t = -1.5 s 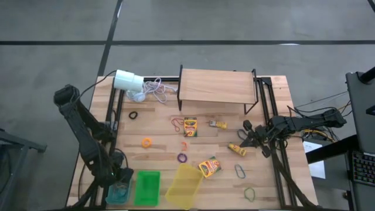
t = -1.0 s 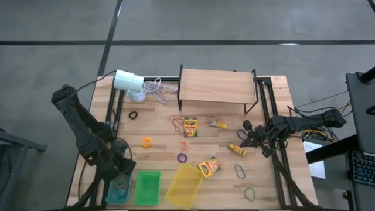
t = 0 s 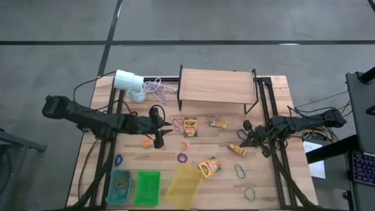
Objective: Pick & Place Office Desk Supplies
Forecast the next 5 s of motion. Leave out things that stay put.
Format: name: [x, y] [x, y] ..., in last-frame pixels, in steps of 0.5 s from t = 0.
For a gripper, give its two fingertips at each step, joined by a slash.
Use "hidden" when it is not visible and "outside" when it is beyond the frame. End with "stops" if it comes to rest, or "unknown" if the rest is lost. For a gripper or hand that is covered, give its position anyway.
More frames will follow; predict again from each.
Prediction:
robot's left gripper: [172, 126]/[173, 131] [172, 119]/[173, 124] [174, 122]/[175, 126] [176, 124]/[177, 129] [176, 126]/[177, 130] [176, 129]/[176, 129] [176, 128]/[176, 128] [173, 130]/[173, 130] [164, 130]/[164, 130] [164, 128]/[164, 129] [168, 131]/[167, 137]

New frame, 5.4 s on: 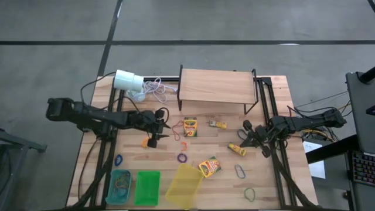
red rubber band: [178, 130] [178, 130] [178, 130] [178, 130] [178, 130] hidden hidden hidden hidden hidden [120, 183]
robot's left gripper: [171, 129]/[169, 137] [178, 132]/[175, 138] [177, 132]/[175, 138] [175, 134]/[174, 138] [174, 136]/[174, 137] [173, 136]/[173, 136] [166, 133]/[166, 133] [157, 133]/[157, 133] [144, 133]/[144, 133] [128, 151]/[128, 151] [116, 170]/[116, 170]

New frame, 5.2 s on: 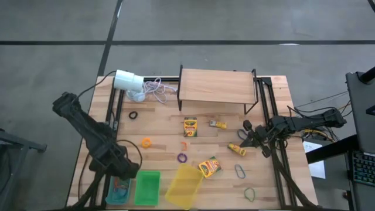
robot's left gripper: [117, 176]/[117, 176] [119, 181]/[119, 181] [119, 182]/[121, 182] [118, 182]/[123, 183] [118, 181]/[123, 182] [129, 164]/[133, 166] [154, 142]/[155, 145] [164, 141]/[163, 146] [169, 144]/[168, 148] [169, 138]/[168, 143] [172, 139]/[171, 144]

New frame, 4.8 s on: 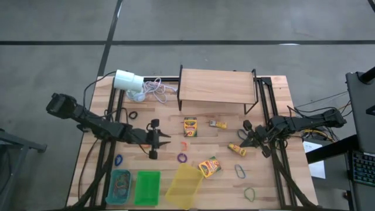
orange rubber band: [184, 146] [184, 146] [184, 146] [184, 146] [184, 146] [184, 146] [182, 143] [178, 138] [161, 134] [146, 140] hidden
robot's left gripper: [171, 138]/[171, 143] [176, 140]/[175, 145] [182, 142]/[182, 146] [183, 143]/[182, 147] [183, 144]/[183, 147] [183, 145]/[183, 146] [181, 142]/[181, 142] [175, 137]/[175, 137] [158, 135]/[158, 135] [140, 141]/[140, 142] [122, 163]/[123, 163]

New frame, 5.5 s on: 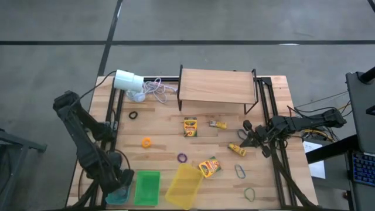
robot's left gripper: [116, 181]/[117, 181] [117, 182]/[117, 182] [118, 184]/[118, 185] [120, 182]/[122, 183] [119, 181]/[124, 183] [124, 174]/[128, 176] [132, 162]/[135, 165] [142, 152]/[144, 157] [157, 147]/[157, 153] [173, 146]/[172, 152] [169, 136]/[167, 142]

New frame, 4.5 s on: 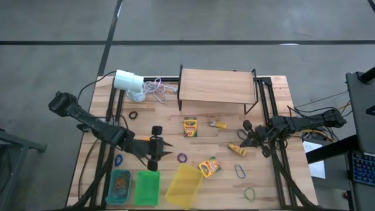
robot's left gripper: [173, 146]/[172, 152] [169, 136]/[167, 142] [148, 138]/[146, 144] [141, 138]/[139, 143] [139, 138]/[137, 144] [140, 139]/[137, 144] stops

